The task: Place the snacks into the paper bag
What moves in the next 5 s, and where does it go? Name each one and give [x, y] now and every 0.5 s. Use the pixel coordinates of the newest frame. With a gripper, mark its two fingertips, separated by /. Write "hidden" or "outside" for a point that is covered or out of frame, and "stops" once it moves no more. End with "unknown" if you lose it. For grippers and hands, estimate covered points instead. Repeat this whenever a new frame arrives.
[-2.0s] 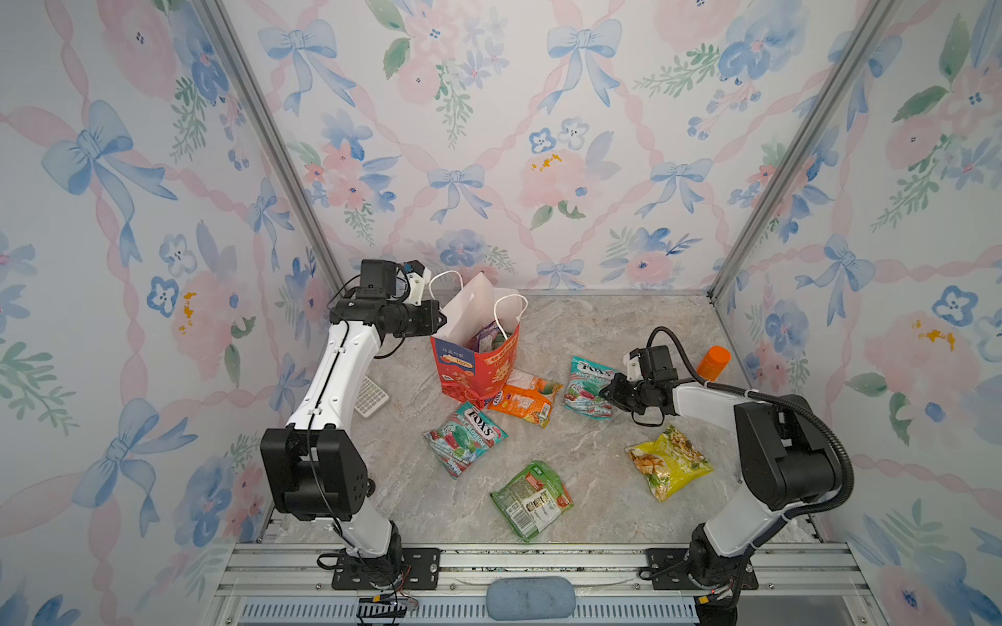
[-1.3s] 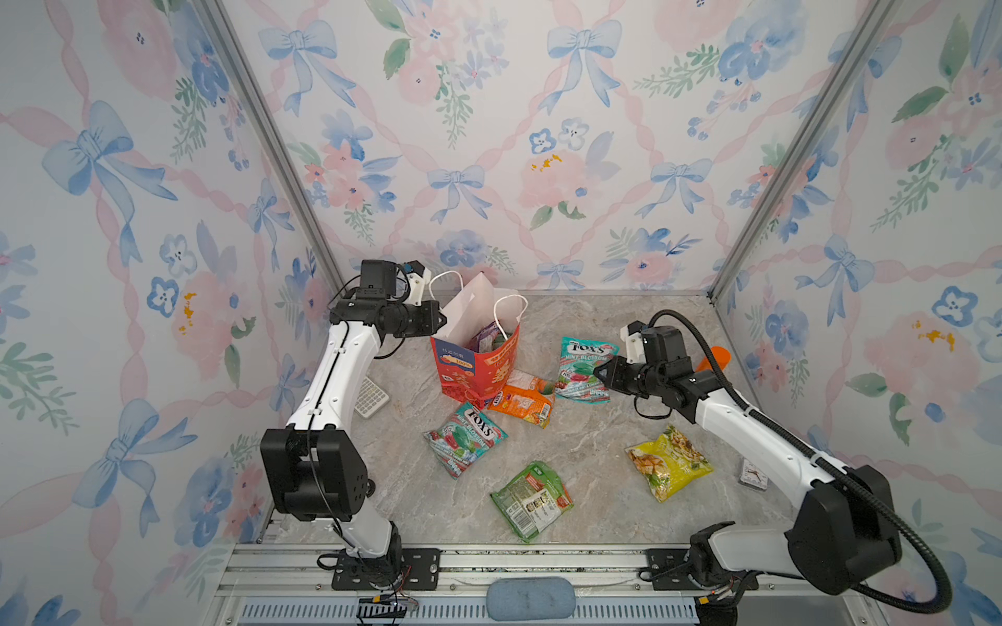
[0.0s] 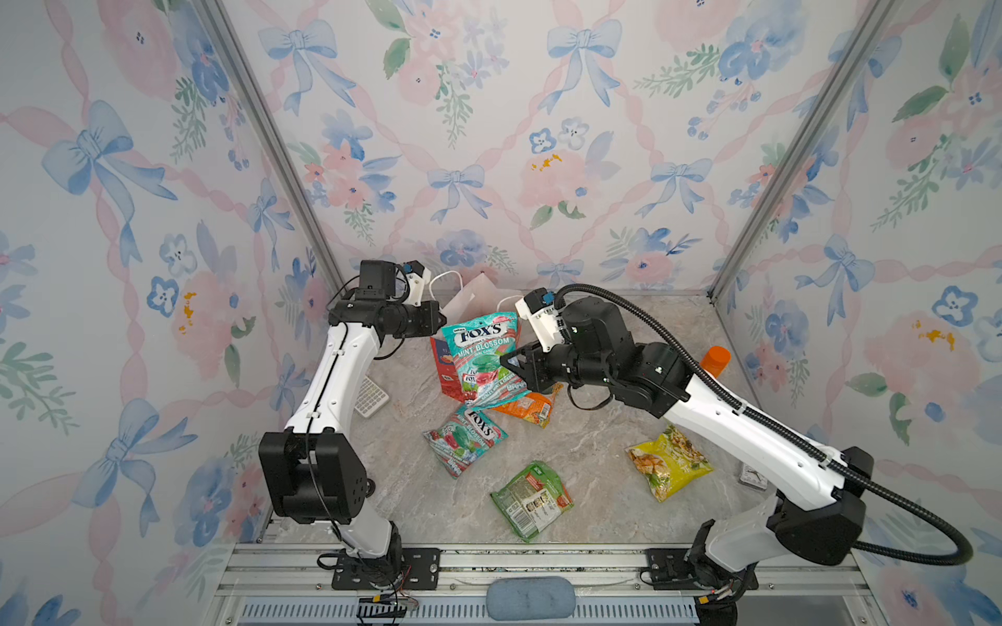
teal Fox's candy packet: [485, 360] [473, 316] [465, 282] [478, 293] [487, 305] [488, 309] [488, 316] [483, 341] stops
robot's right gripper: [503, 360]/[507, 358] [490, 315]/[495, 313] [478, 282]/[483, 281] [488, 293]/[493, 291] [498, 306]/[503, 305] [500, 311]/[505, 310] [491, 312]/[505, 311] [496, 290]/[532, 286] [547, 318]/[584, 313] [551, 378]/[586, 373] [535, 381]/[568, 377]

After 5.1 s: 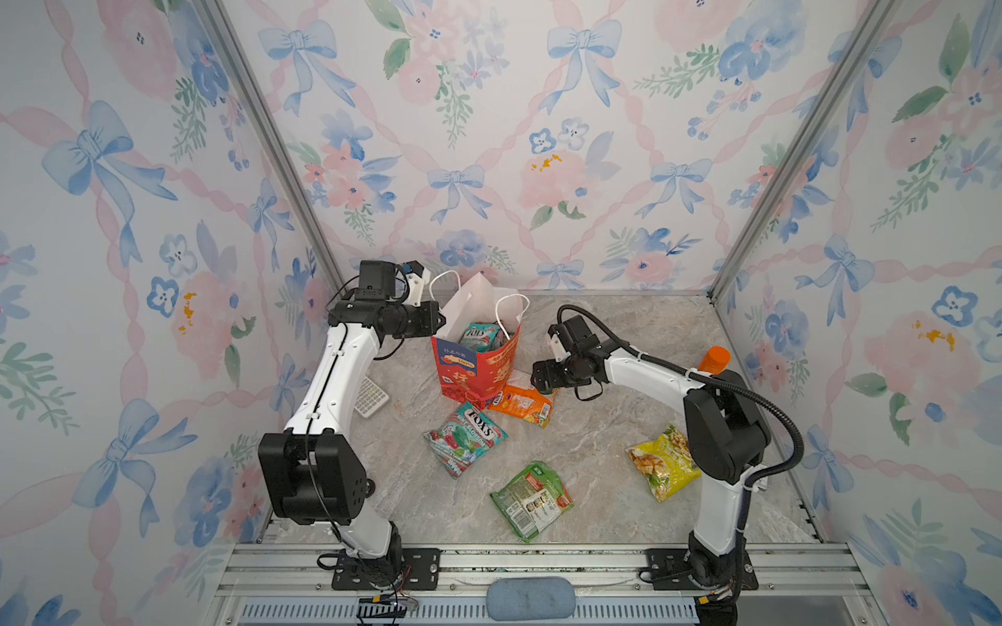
orange snack packet: [524, 398] [524, 399] [531, 415] [531, 415] [531, 415] [525, 416] [540, 406] [559, 392] [556, 382] [540, 395] [505, 394]
robot's right gripper: [533, 381]/[564, 377] [538, 397]/[561, 394] [544, 418]/[570, 416] [545, 401]/[567, 396] [539, 404]/[556, 399] [545, 407]/[547, 407] [558, 393]/[559, 393] [568, 382]/[569, 382] [565, 373]/[566, 373] [551, 384]/[552, 384] [519, 384]/[520, 383]

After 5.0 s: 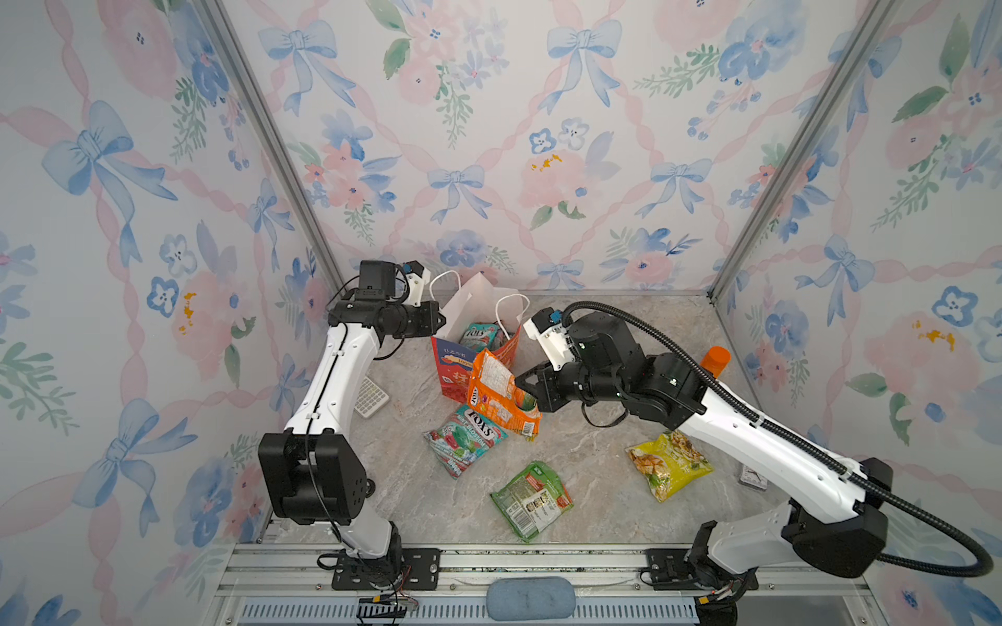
orange snack packet: [503, 394] [473, 357] [473, 310] [495, 338] stops
robot's right gripper: [517, 382]/[517, 382] [487, 343]/[487, 343] [484, 290]/[485, 290] [493, 272]/[494, 272] [490, 280]/[494, 279] [505, 331]/[515, 327] [503, 340]/[511, 338] [481, 329]/[487, 327] [484, 316]/[495, 312] [505, 327]/[518, 321] [497, 338]/[508, 333]

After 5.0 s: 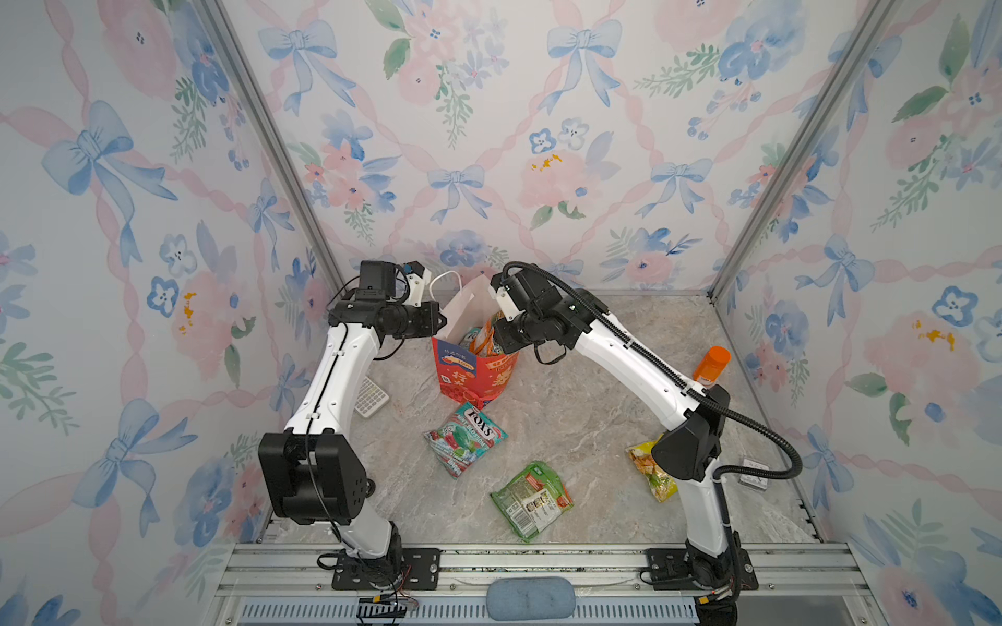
robot's right gripper: [495, 338]/[507, 332] [472, 332]/[484, 328] [471, 320]/[494, 311] [492, 318]/[516, 308] [502, 316]/[518, 307] [505, 306]/[505, 306] [502, 290]/[503, 289] [507, 291]/[508, 290] [527, 281]/[529, 280] [530, 294]/[538, 287] [537, 382]/[566, 370]

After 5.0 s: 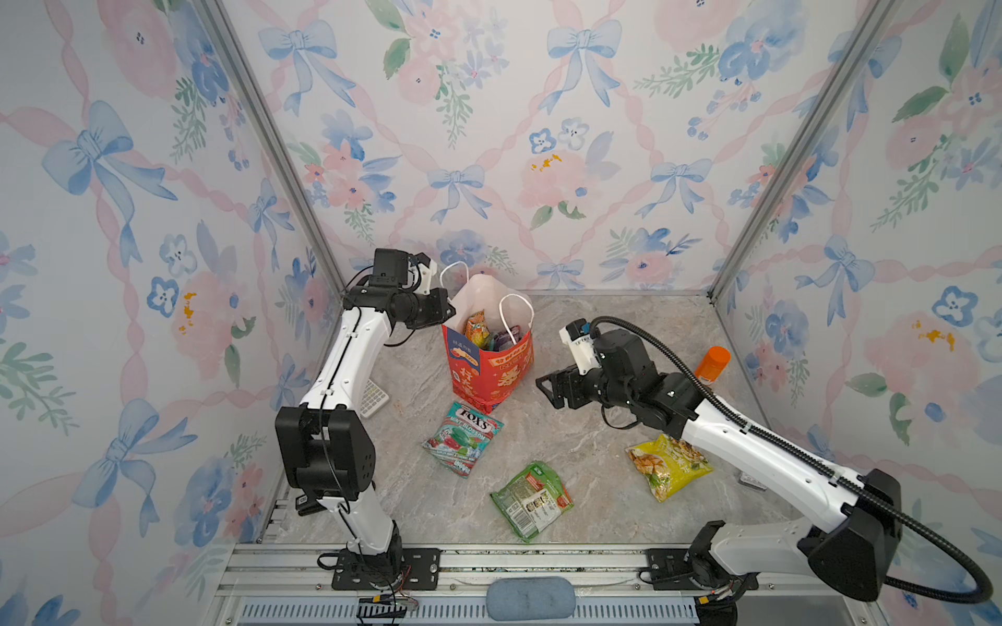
teal Fox's candy packet: [462, 438] [462, 438] [462, 438] [462, 438] [462, 438] [459, 436] [468, 432] [498, 429] [496, 369] [499, 307] [484, 294]
robot's right gripper: [537, 382]/[566, 370] [507, 433]/[534, 430] [486, 436]/[505, 440] [480, 435]/[498, 443] [473, 438]/[490, 448] [478, 437]/[484, 441] [485, 427]/[487, 428] [498, 421]/[500, 421] [502, 368]/[504, 368] [504, 305]/[506, 304] [480, 289]/[483, 288]

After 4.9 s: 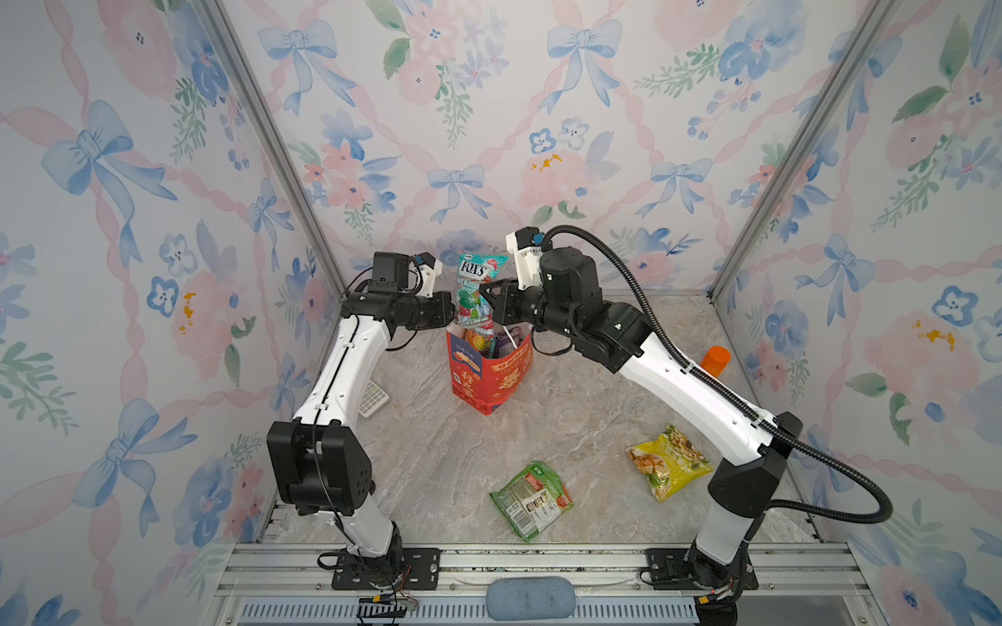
teal Fox's candy packet: [482, 291] [490, 302] [492, 312] [486, 322] [479, 336] stops
yellow snack packet: [669, 462] [669, 462] [669, 462] [669, 462] [669, 462] [669, 462] [669, 462] [669, 462] [661, 459] [598, 438] [596, 436]
robot's right gripper: [483, 287]/[486, 287] [494, 291]/[496, 291] [493, 299]/[495, 299] [495, 312]/[505, 313] [495, 294]/[522, 296] [519, 311]/[548, 307] [600, 385]/[639, 389] [653, 433]/[692, 456] [642, 443]/[679, 466] [578, 428]/[617, 432] [592, 406]/[625, 416]

